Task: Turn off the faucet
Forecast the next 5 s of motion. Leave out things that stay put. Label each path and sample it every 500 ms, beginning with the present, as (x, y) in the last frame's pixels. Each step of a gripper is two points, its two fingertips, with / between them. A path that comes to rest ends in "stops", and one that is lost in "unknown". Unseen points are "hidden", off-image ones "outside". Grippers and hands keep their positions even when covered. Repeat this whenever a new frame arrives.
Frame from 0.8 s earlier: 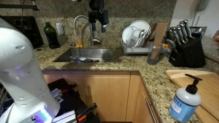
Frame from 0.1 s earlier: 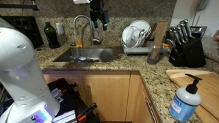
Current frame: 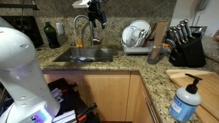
gripper: (104, 29)/(96, 27) (98, 35)/(90, 34) (103, 38)/(95, 38) (101, 43)/(95, 41) (107, 41)/(100, 39) (107, 38)/(101, 36) (110, 39)/(104, 37) (110, 40)/(104, 37) (107, 39)/(101, 37) (105, 41)/(99, 39) (95, 45)/(89, 41)

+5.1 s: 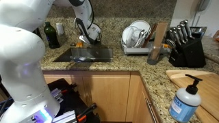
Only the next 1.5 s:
gripper: (96, 43)/(90, 40) (106, 39)/(100, 38) (107, 39)/(102, 37) (106, 38)/(100, 36)

